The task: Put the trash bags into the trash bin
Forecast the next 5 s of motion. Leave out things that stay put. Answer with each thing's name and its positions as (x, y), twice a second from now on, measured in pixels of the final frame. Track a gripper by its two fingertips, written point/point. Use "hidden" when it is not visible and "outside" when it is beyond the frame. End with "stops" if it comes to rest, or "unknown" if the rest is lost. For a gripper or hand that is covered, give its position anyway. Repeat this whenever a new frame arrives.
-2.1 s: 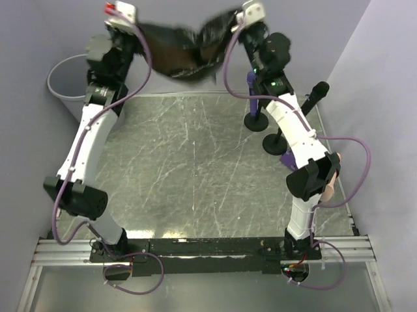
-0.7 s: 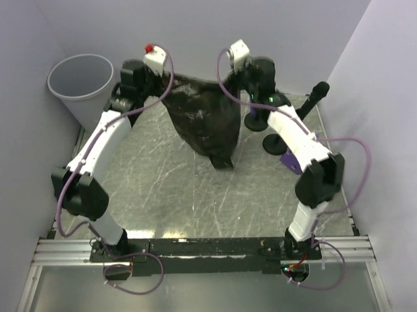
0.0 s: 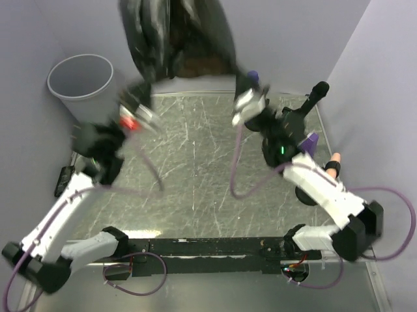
black trash bag: (179, 36) (200, 156) (196, 131) (197, 115) (222, 136) (233, 140) (232, 127) (240, 89) (237, 82) (221, 76) (194, 70)
grey trash bin: (87, 94) (87, 94) (87, 94) (87, 94) (87, 94) (87, 95) (100, 102) (171, 125) (178, 131) stops
robot's left gripper: (159, 68)/(159, 68) (171, 142)/(171, 142) (130, 60)/(158, 83) (151, 54)/(167, 79) (105, 51)/(130, 63) (101, 86)/(115, 91) (120, 101)/(122, 102) (184, 129)/(185, 130) (181, 103)/(191, 122) (196, 92)/(197, 92) (149, 59)/(149, 59)
robot's right gripper: (231, 64)/(231, 64) (239, 141)/(239, 141) (241, 95)/(241, 95) (257, 76)/(257, 76) (253, 83)/(253, 83) (250, 88)/(250, 88) (252, 64)/(252, 64) (262, 25)/(262, 25) (270, 5)/(270, 5) (257, 1)/(257, 1) (236, 0)/(236, 0)

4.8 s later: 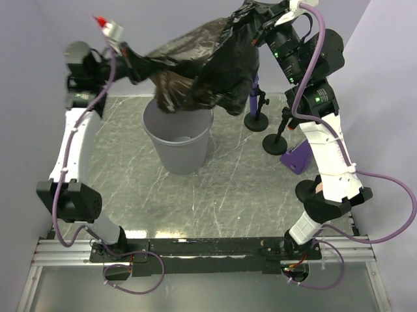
black trash bag: (206, 66) (178, 74) (167, 93) (170, 108) (176, 104) (179, 107) (182, 110) stops
robot's left gripper: (164, 67)/(164, 67) (143, 61)/(143, 61) (137, 66)/(137, 66) (150, 84)/(150, 84) (150, 79)/(150, 79) (148, 112)/(151, 111) (125, 105)/(134, 103) (149, 74)/(160, 83) (163, 92)/(167, 96) (166, 93)/(166, 94) (161, 92)/(161, 92)
robot's right gripper: (245, 0)/(245, 0) (224, 7)/(224, 7) (208, 38)/(208, 38) (214, 68)/(214, 68) (221, 76)/(221, 76) (225, 108)/(225, 108) (231, 107)/(238, 105) (216, 83)/(223, 78) (202, 92)/(207, 88) (202, 92)/(204, 90) (204, 93)/(204, 93)

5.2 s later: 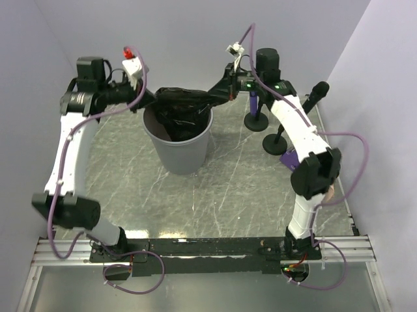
black trash bag: (182, 112) (181, 112) (178, 114) (173, 115) stops
robot's left gripper: (158, 99)/(158, 99) (159, 116)/(159, 116) (155, 122)/(155, 122) (154, 128)/(154, 128) (152, 123)/(152, 123) (145, 118)/(145, 118) (152, 118)/(152, 118) (155, 119)/(155, 119) (156, 116)/(156, 116) (154, 109)/(154, 109) (149, 136)/(149, 136)
robot's right gripper: (207, 93)/(207, 93) (197, 117)/(200, 104) (183, 108)/(186, 91) (175, 113)/(176, 93) (169, 112)/(169, 101) (175, 116)/(175, 116) (176, 112)/(177, 90) (172, 124)/(170, 104) (165, 124)/(163, 110) (161, 122)/(160, 118) (177, 129)/(177, 129)

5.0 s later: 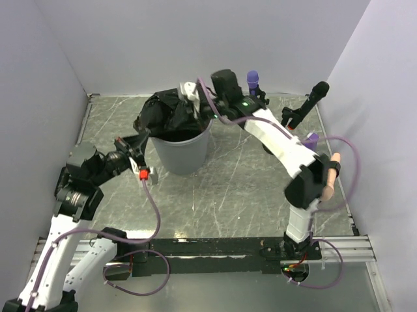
black trash bag: (171, 115) (171, 119) (171, 126) (171, 127) (171, 127) (171, 127) (172, 127) (176, 124) stops
robot's left gripper: (149, 133)/(149, 133) (161, 162)/(161, 162) (178, 166)/(179, 176) (158, 161)/(167, 180) (141, 150)/(156, 166) (122, 121)/(146, 133) (132, 91)/(154, 105) (145, 90)/(162, 104) (163, 88)/(173, 95) (174, 117)/(185, 113) (185, 120)/(195, 116)
robot's right gripper: (174, 128)/(174, 128) (190, 124)/(191, 115) (173, 118)/(181, 109) (176, 133)/(186, 124) (172, 125)/(183, 118) (177, 126)/(182, 123) (187, 127)/(187, 127) (211, 115)/(212, 114) (196, 104)/(210, 95) (213, 94)/(232, 86) (216, 94)/(234, 86)

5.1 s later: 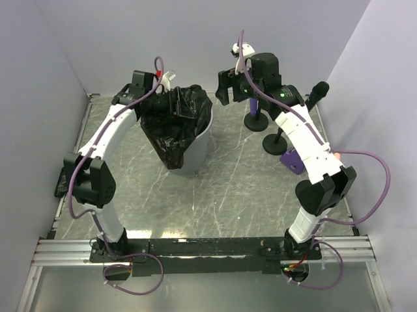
black trash bag: (176, 123) (176, 124) (184, 124) (179, 121) (178, 121) (177, 121) (174, 122) (171, 121) (170, 119) stops
grey trash bin: (179, 132) (179, 132) (179, 132) (173, 131) (173, 131) (173, 131) (170, 131) stops
robot's left gripper: (187, 120)/(195, 117) (202, 111)/(202, 111) (233, 126)/(233, 126) (225, 132)/(232, 143) (180, 99)/(190, 119) (115, 112)/(133, 112) (138, 139)/(146, 136) (142, 140)/(147, 139) (144, 142)/(144, 142) (143, 149)/(143, 149) (129, 134)/(135, 131)
robot's right gripper: (217, 94)/(235, 87) (219, 94)/(237, 87) (237, 101)/(256, 96) (238, 109)/(256, 103) (221, 99)/(237, 92) (206, 102)/(219, 96) (206, 104)/(213, 101) (205, 109)/(205, 109) (201, 106)/(201, 106) (203, 121)/(203, 121) (205, 128)/(205, 128)

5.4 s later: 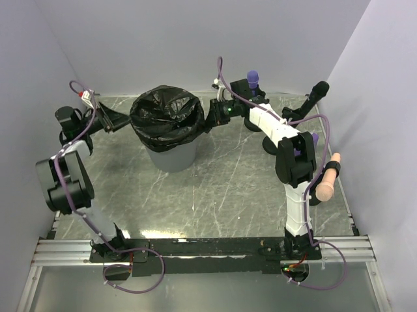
black trash bag: (168, 118) (184, 121) (191, 136) (191, 136) (191, 136) (191, 136) (191, 137) (188, 137) stops
grey trash bin: (168, 130) (181, 132) (192, 146) (192, 146) (192, 146) (192, 146) (192, 146) (191, 147) stops
robot's left gripper: (131, 121)/(133, 117) (153, 128)/(153, 128) (150, 148)/(151, 149) (139, 132)/(141, 135) (129, 104)/(140, 101) (154, 106)/(155, 100) (162, 114)/(163, 110) (166, 116)/(166, 116) (164, 117)/(164, 116) (161, 118)/(161, 118) (164, 116)/(164, 115)
robot's right gripper: (203, 127)/(205, 127) (203, 118)/(203, 118) (188, 111)/(193, 109) (217, 88)/(230, 82) (233, 99)/(249, 89) (230, 147)/(240, 130) (223, 156)/(232, 137) (222, 155)/(225, 148) (225, 160)/(225, 160) (223, 159)/(223, 159) (222, 157)/(222, 157)

